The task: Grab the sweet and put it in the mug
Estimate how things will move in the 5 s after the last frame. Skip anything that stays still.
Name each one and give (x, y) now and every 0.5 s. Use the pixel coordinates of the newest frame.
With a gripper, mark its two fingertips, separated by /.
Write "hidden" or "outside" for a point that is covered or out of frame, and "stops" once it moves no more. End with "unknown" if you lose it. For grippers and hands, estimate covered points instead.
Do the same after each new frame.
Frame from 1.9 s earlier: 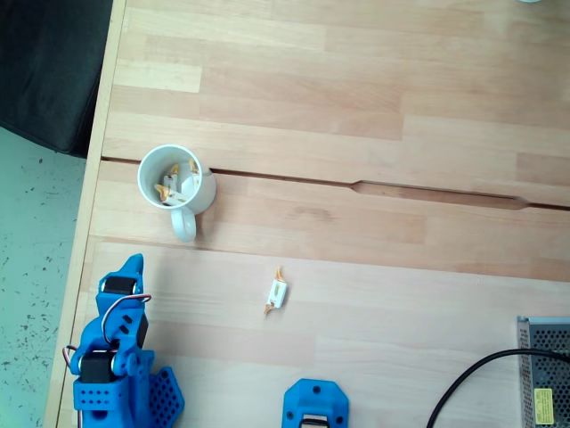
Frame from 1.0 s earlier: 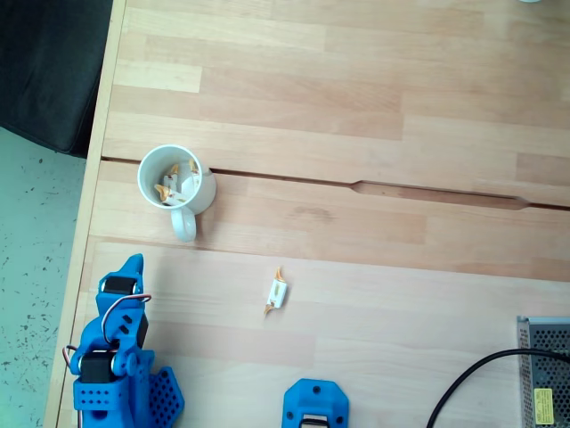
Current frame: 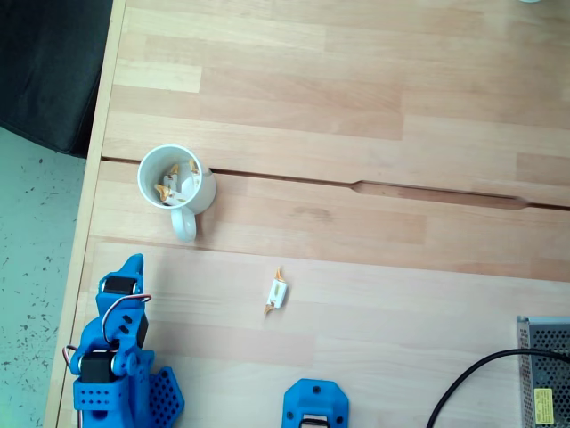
gripper: (142, 252)/(142, 252) (142, 252)/(142, 252) (142, 252)/(142, 252) (142, 252)/(142, 252) (142, 252)/(142, 252) (142, 252)/(142, 252) (142, 252)/(142, 252) (142, 252)/(142, 252) (151, 253)/(151, 253) (147, 245)/(147, 245) (167, 217)/(167, 217)

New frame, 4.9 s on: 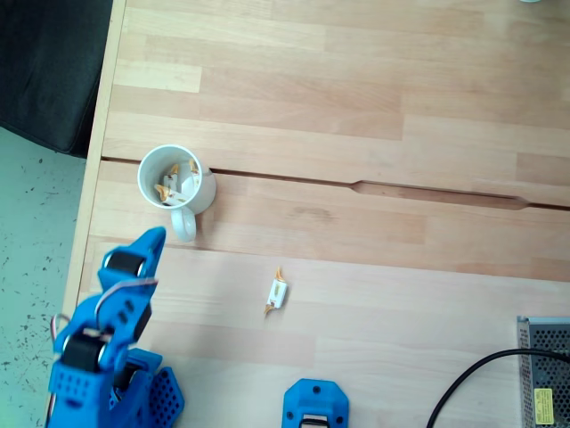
gripper: (165, 226)/(165, 226) (121, 213)/(121, 213) (106, 242)/(106, 242) (111, 243)/(111, 243) (158, 255)/(158, 255) (221, 306)/(221, 306) (243, 304)/(229, 292) (265, 311)/(252, 301) (270, 320)/(257, 309) (295, 306)/(283, 295) (282, 299)/(269, 289)

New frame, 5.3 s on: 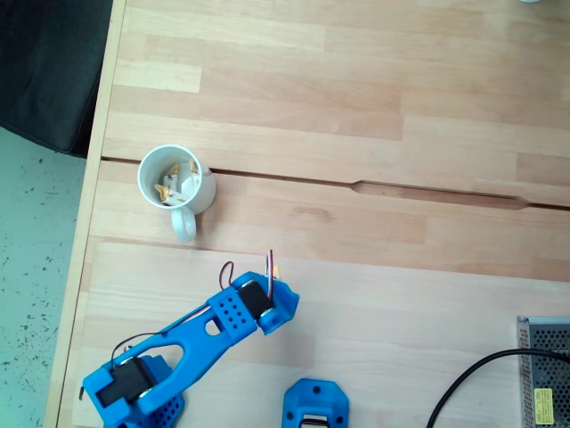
white sweet with gold ends: (275, 292) (275, 292) (275, 291) (274, 291) (242, 280) (188, 240) (182, 190) (165, 173) (175, 169) stops
gripper: (282, 299)/(269, 289) (278, 299)/(266, 290) (278, 300)/(265, 291) (278, 300)/(270, 295) (260, 288)/(252, 283) (191, 250)/(183, 245) (183, 185)/(176, 179) (159, 178)/(151, 171) (167, 177)/(157, 167) (157, 181)/(157, 181) (148, 223)/(148, 223)

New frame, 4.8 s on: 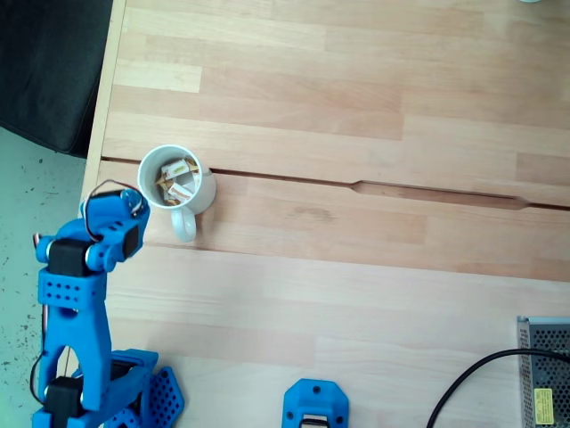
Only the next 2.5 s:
gripper: (147, 200)/(147, 200) (154, 277)/(154, 277) (164, 271)/(164, 271) stops

